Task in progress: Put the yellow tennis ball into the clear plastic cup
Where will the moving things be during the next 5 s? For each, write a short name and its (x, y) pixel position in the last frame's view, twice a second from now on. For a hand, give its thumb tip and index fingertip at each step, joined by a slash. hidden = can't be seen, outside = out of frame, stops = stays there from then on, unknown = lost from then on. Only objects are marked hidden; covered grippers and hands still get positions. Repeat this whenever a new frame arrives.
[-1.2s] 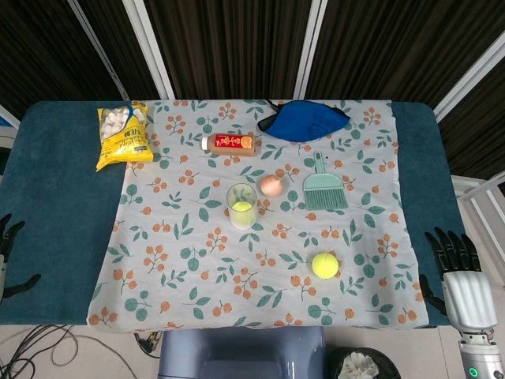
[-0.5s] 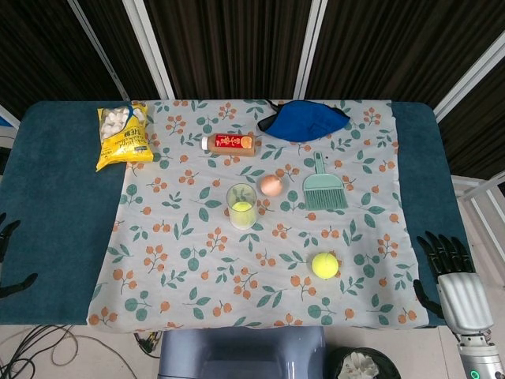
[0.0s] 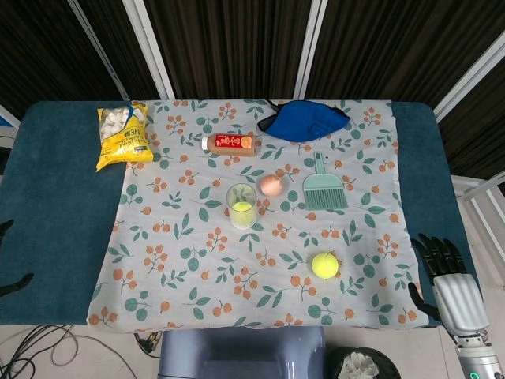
yellow tennis ball: (325, 265) (325, 265) (325, 265) (325, 265) (325, 265) (324, 265) (327, 249) (316, 213) (279, 196) (249, 195) (239, 198)
right robot hand: (411, 283)/(411, 239) (374, 283)/(366, 240) (342, 284)/(328, 244) (329, 284)/(314, 246) (324, 281)/(310, 246) (320, 278)/(311, 253) (322, 261)/(315, 238) (312, 226)/(303, 202) (277, 209)/(267, 185) (247, 209)/(236, 185) (239, 212)/(226, 184)

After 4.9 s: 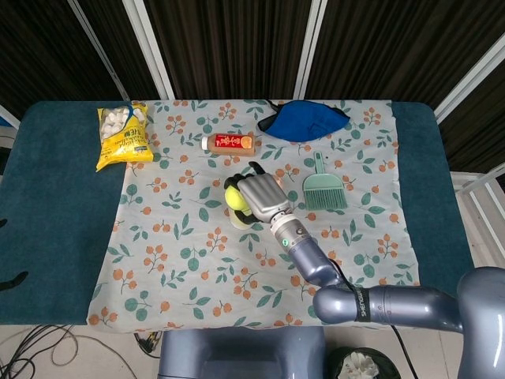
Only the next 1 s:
right robot hand: (238, 212)/(226, 188) (244, 212)/(229, 171) (301, 206)/(289, 159)

